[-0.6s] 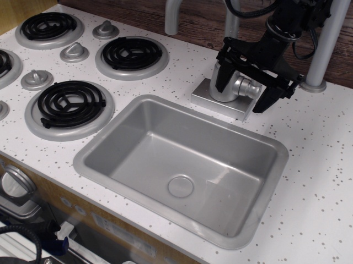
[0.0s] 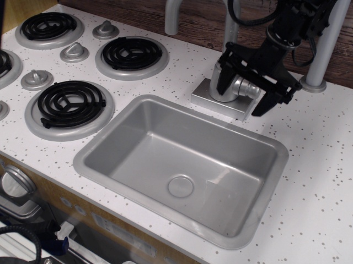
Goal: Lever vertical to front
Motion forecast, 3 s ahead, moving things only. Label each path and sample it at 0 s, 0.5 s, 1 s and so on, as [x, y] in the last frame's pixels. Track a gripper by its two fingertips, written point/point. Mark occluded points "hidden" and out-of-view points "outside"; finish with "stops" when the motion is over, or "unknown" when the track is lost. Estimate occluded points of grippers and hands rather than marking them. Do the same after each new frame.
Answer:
silver faucet lever: [257, 76] [257, 76] [257, 76] [256, 78] [252, 85] [248, 94] [245, 100]
black robot gripper: [221, 94]/[254, 116] [233, 64]/[263, 89] [239, 57]/[266, 81] [243, 68]/[260, 82] [237, 85]/[253, 97] [230, 105]/[247, 114] [226, 117]/[243, 125]

